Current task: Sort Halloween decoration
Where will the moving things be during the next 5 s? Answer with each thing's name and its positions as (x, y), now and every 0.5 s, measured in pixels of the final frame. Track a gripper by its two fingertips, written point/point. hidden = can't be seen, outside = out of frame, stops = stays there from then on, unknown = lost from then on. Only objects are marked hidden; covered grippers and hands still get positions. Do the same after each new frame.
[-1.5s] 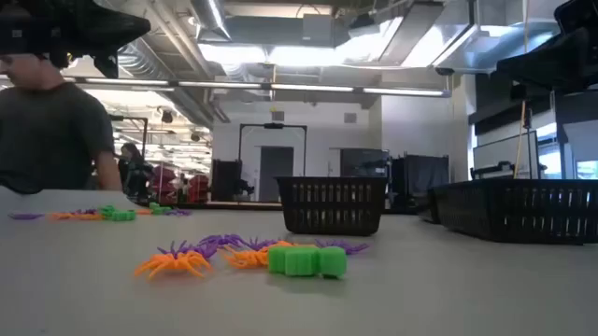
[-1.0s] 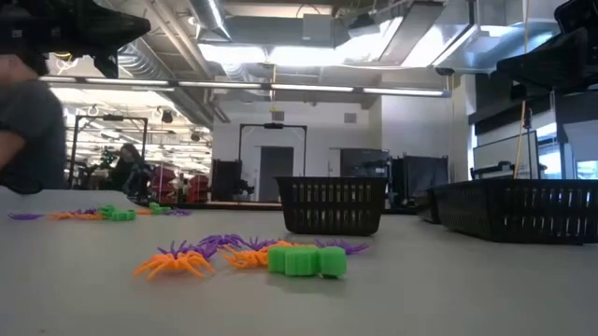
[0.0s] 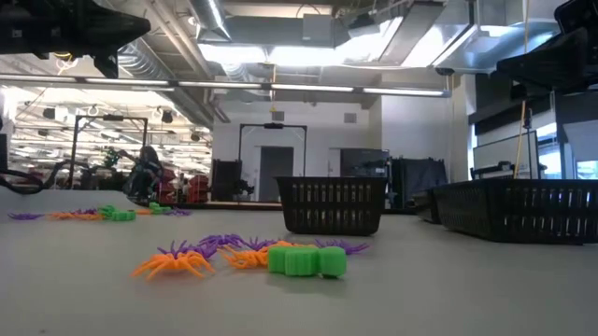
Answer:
robot's right gripper: (501, 67)/(500, 68) (501, 67)/(500, 68) (501, 67)/(500, 68) (501, 67)/(500, 68) (500, 44)/(499, 45) (499, 32)/(499, 33) (503, 11)/(502, 12) (469, 49)/(469, 50) (448, 69)/(448, 69) (410, 85)/(410, 85) (371, 119)/(371, 119)

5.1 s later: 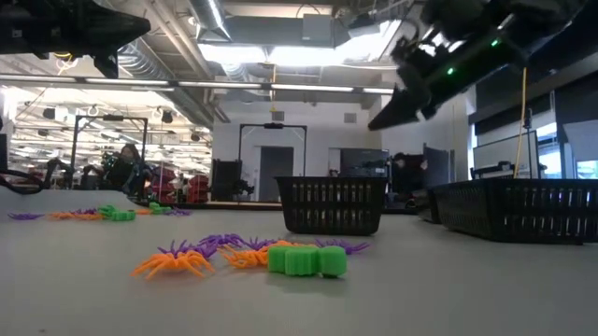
robot's right gripper: (369, 131)/(369, 131) (360, 158)/(366, 159) (351, 171)/(359, 169) (363, 188)/(372, 187) (364, 201)/(372, 200) (364, 209)/(372, 209) (360, 216)/(368, 214) (363, 217)/(366, 216) (362, 211)/(363, 211) (354, 169)/(354, 169) (418, 137)/(418, 137)

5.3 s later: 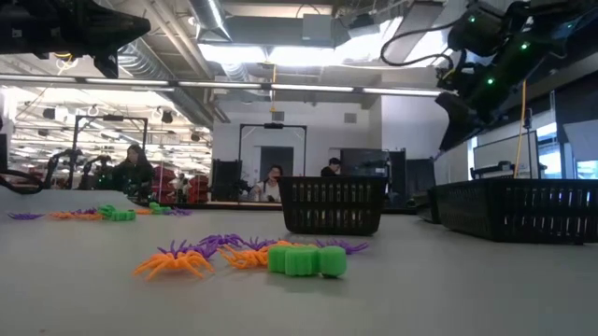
robot's right gripper: (442, 152)/(442, 152) (422, 145)/(429, 146) (367, 149)/(374, 151) (342, 187)/(349, 186) (336, 212)/(342, 211) (339, 217)/(341, 216) (345, 203)/(345, 203) (381, 172)/(382, 172) (423, 171)/(424, 171) (419, 168)/(424, 166) (373, 152)/(378, 155)

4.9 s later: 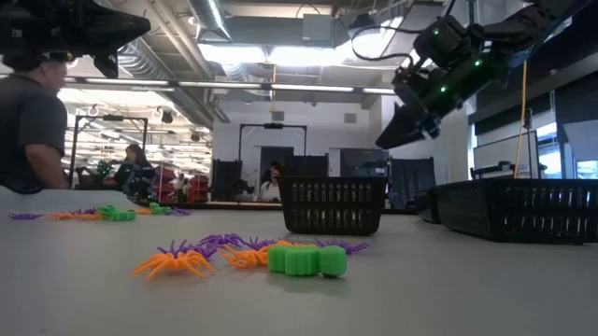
green plastic toy: hidden hidden hidden hidden hidden hidden hidden (323, 151) (337, 192) (349, 221) (349, 221)
robot's right gripper: (377, 147)/(382, 150) (344, 155)/(348, 159) (324, 196)/(330, 194) (315, 214)/(320, 213) (323, 217)/(324, 217) (334, 191)/(334, 191) (347, 161)/(346, 162) (344, 158)/(342, 159) (335, 154)/(330, 156) (327, 160)/(327, 160) (320, 147)/(321, 153)

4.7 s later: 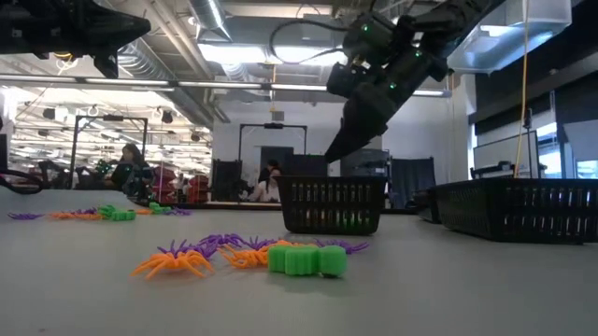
robot's left gripper: (149, 24)/(149, 24) (149, 24)/(149, 24) (149, 24)/(149, 24) (149, 22)/(149, 22) (149, 20)/(149, 20) outside outside (190, 94)/(190, 94) (161, 157)/(161, 157) (162, 179)/(162, 179) (151, 193)/(151, 193)
robot's right gripper: (327, 158)/(327, 162) (317, 140)/(317, 146) (329, 75)/(327, 84) (329, 73)/(328, 82) (336, 85)/(334, 96) (335, 84)/(332, 93) (332, 81)/(330, 89) (335, 86)/(333, 95) (335, 86)/(332, 95) (340, 95)/(338, 104) (341, 95)/(338, 104)

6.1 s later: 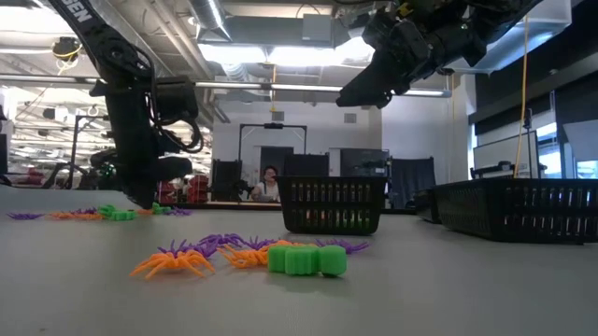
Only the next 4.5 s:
robot's left gripper: (148, 207)/(148, 207) (151, 205)/(151, 205) (164, 167)/(164, 167) (172, 162)/(172, 162) (173, 161)/(176, 163) (164, 162)/(171, 166) (140, 212)/(149, 215) (136, 185)/(146, 186) (111, 196)/(123, 198) (113, 207)/(125, 209)

